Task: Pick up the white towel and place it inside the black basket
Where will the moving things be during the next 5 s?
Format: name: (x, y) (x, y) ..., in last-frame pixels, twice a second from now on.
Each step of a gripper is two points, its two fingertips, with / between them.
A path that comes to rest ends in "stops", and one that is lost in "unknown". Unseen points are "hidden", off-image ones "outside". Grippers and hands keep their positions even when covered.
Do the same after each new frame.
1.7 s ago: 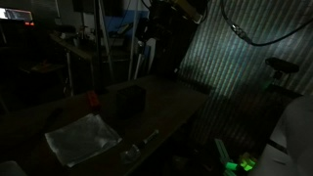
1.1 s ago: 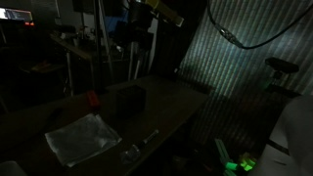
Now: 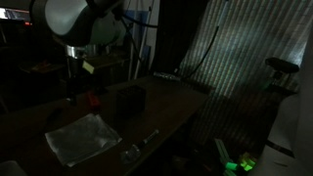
white towel: (82, 139) (82, 139) (84, 139) (91, 140) (102, 134) (113, 108) (123, 81) (131, 76) (130, 86) (130, 94) (129, 97)
gripper: (94, 95)/(76, 105) (92, 117)/(75, 128) (91, 126)/(77, 136) (92, 130)/(87, 133) (103, 127)/(99, 129) (114, 90)/(110, 91) (129, 64)/(126, 64) (133, 64)/(130, 64) (132, 77)/(129, 78) (134, 89)/(132, 90) (132, 95)/(129, 96)

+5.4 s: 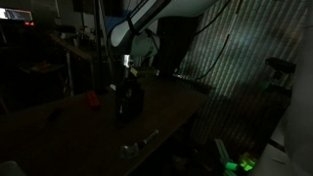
gripper: (129, 102)/(127, 103) (130, 105)/(127, 106) (133, 89)/(123, 91) (129, 79)/(116, 81) (123, 76)/(111, 82) (117, 79)/(107, 87) (119, 85)/(112, 92) (117, 86)/(115, 88) (123, 86)/(123, 86) (129, 89)/(129, 90) (131, 90)/(131, 91)

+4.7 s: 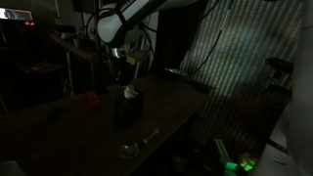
white towel: (130, 100) (130, 100) (131, 101) (130, 104) stops
gripper: (129, 90)/(129, 90) (132, 90)/(132, 90) (134, 93)/(134, 93) (132, 99)/(132, 99) (129, 106)/(128, 106) (133, 105)/(129, 108) (136, 88)/(125, 93) (135, 84)/(127, 87) (133, 90)/(132, 90) (132, 94)/(132, 94) (130, 100)/(130, 100)

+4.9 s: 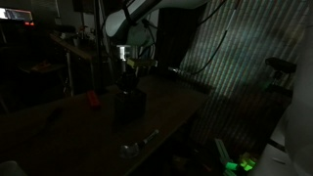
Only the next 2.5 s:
gripper: (129, 98)/(129, 98) (132, 110)/(132, 110) (132, 110)/(132, 110) (131, 100)/(131, 100) (133, 86)/(132, 86) (135, 88)/(130, 88)

